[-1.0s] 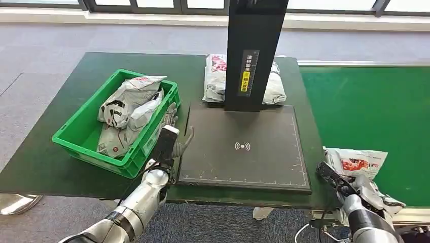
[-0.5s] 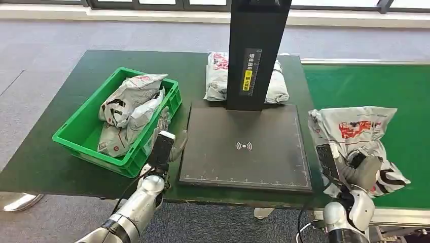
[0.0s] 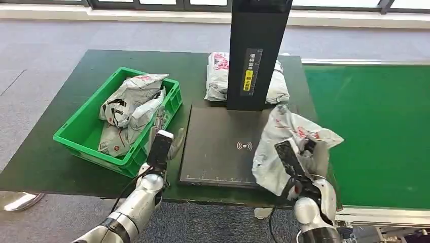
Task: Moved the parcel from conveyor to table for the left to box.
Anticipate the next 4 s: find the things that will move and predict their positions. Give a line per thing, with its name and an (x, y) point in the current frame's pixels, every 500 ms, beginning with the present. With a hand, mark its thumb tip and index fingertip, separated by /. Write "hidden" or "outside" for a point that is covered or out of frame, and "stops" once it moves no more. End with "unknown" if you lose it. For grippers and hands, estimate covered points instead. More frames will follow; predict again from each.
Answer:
grey plastic parcel with red and black print: (293, 150) (270, 150) (248, 149) (240, 148) (246, 156) (235, 147) (209, 122) (142, 97) (103, 95)
left robot hand: (182, 129)/(162, 107) (187, 124)/(167, 101) (192, 119)/(171, 96) (213, 133)/(197, 113) (237, 158)/(228, 142) (231, 153)/(221, 136) (203, 123)/(190, 104) (131, 100)/(117, 86) (101, 103)/(84, 90)
right robot hand: (296, 148)/(307, 139) (281, 138)/(294, 124) (267, 129)/(282, 109) (276, 122)/(290, 102) (294, 119)/(307, 103) (300, 116)/(311, 103) (300, 113)/(310, 103) (304, 120)/(313, 110) (309, 123)/(319, 114)

